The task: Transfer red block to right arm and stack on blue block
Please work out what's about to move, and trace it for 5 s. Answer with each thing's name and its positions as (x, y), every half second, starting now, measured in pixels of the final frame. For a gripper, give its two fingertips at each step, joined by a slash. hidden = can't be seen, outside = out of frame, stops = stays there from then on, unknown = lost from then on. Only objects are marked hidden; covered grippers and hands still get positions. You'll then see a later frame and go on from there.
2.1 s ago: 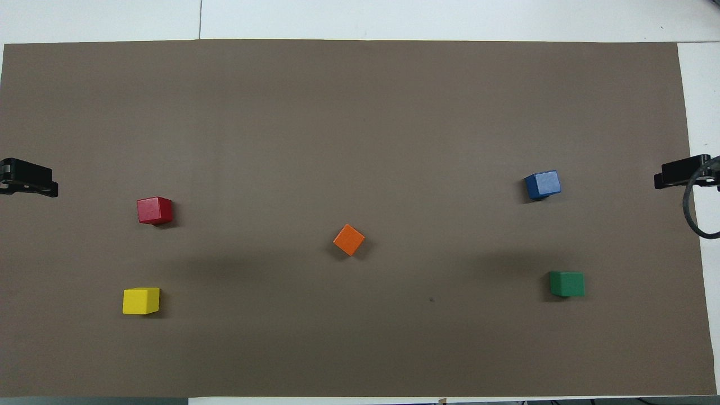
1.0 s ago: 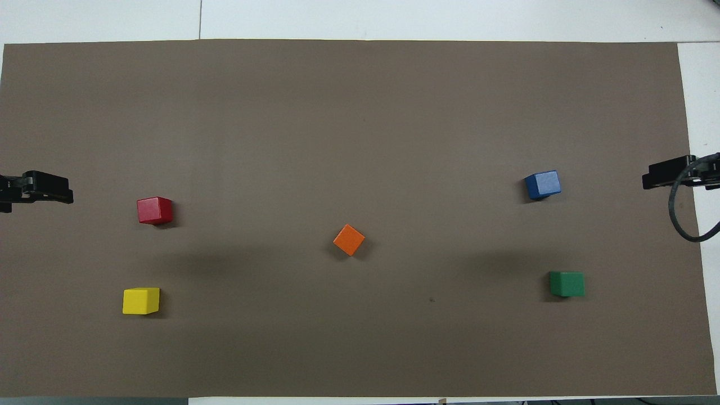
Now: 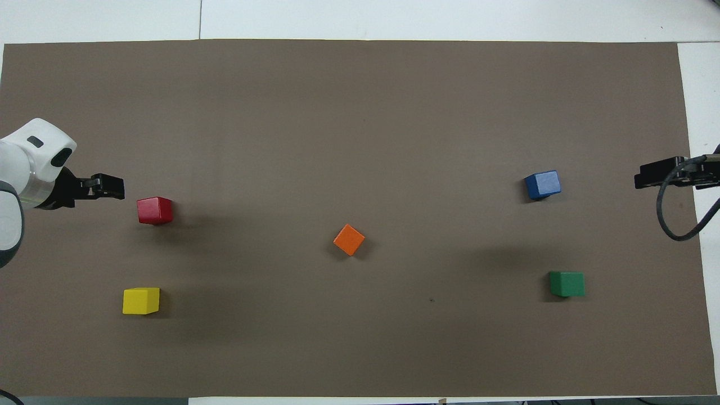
red block: (155, 210) (155, 210) (156, 211) (158, 211) (166, 207) (200, 177) (288, 171) (357, 159) (382, 167) (398, 179) (399, 182)
robot's left gripper: (120, 193)/(73, 201) (150, 191)/(107, 200) (163, 201)/(122, 209) (176, 204)/(140, 212) (176, 200)/(155, 208) (206, 162)/(192, 183) (295, 153)/(290, 184) (360, 141)/(368, 171) (372, 148)/(381, 176) (401, 166)/(409, 194) (400, 167)/(407, 196)
robot's right gripper: (698, 182)/(640, 181) (673, 181)/(621, 180) (593, 149)/(564, 145) (524, 166)/(525, 155) (473, 188)/(495, 174) (432, 183)/(460, 168) (423, 179)/(452, 165) (401, 183)/(426, 168) (400, 183)/(425, 169) (380, 185)/(402, 173) (379, 184)/(401, 172)

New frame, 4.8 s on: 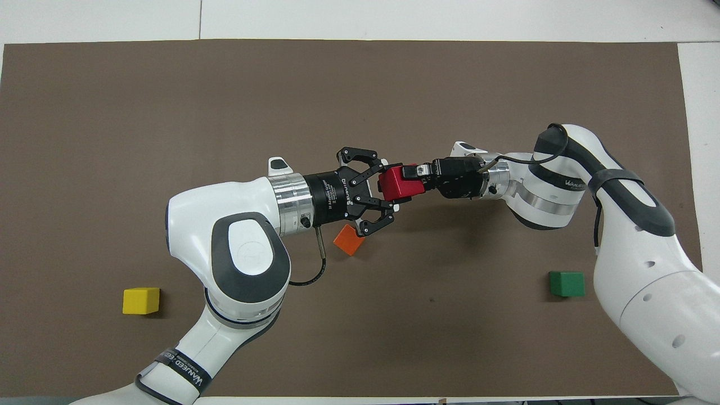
red block: (401, 182) (398, 182) (396, 181) (396, 181) (395, 180) (395, 178) (395, 177) (399, 168) (425, 149) (483, 150) (558, 150)
robot's left gripper: (400, 166)/(408, 195) (396, 165)/(402, 194) (395, 165)/(401, 194) (395, 164)/(401, 193) (385, 153)/(397, 203) (377, 148)/(388, 199) (337, 139)/(342, 191) (301, 151)/(297, 199) (250, 157)/(234, 202) (175, 178)/(140, 209) (127, 187)/(77, 206)
robot's right gripper: (379, 184)/(401, 172) (380, 180)/(395, 171) (381, 179)/(393, 172) (381, 177)/(393, 170) (381, 174)/(392, 166) (380, 174)/(391, 166) (380, 174)/(391, 167) (384, 164)/(394, 154) (410, 146)/(408, 130) (480, 151)/(468, 140) (566, 144)/(544, 141)

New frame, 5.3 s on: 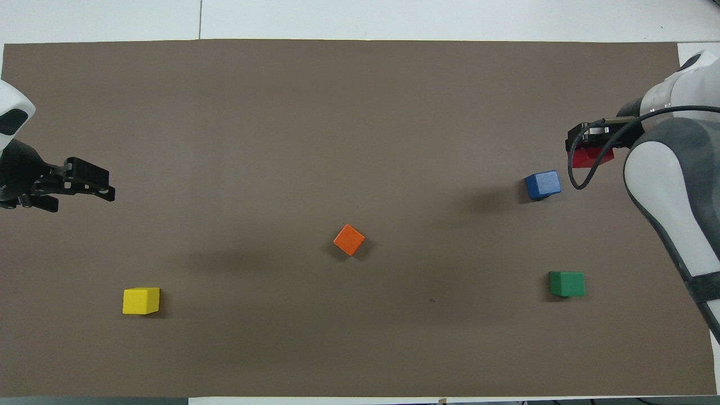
red block: (591, 151) (578, 147) (561, 157) (555, 175) stops
robot's left gripper: (110, 194)/(56, 205) (64, 196)/(7, 211) (74, 190)/(17, 203) (76, 190)/(20, 203) (80, 190)/(23, 203) stops
robot's right gripper: (597, 144)/(570, 145) (587, 138)/(560, 139) (569, 147)/(544, 149) (567, 168)/(542, 170) stops

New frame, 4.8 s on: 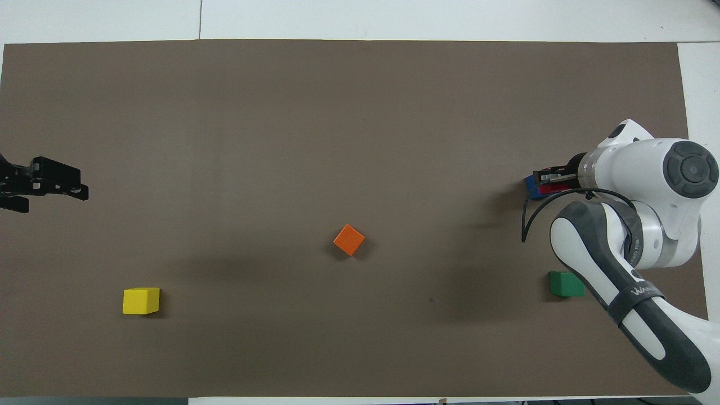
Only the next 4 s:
robot's left gripper: (81, 192)/(25, 205) (81, 193)/(25, 205) (81, 193)/(25, 205) (87, 193)/(31, 204) (98, 190)/(42, 199) stops
robot's right gripper: (563, 172)/(540, 174) (563, 172)/(540, 174) (566, 174)/(536, 177) (572, 174)/(532, 179) (577, 171)/(536, 175) (599, 157)/(554, 161) (628, 157)/(578, 161) (669, 172)/(611, 177) (690, 175)/(629, 180)

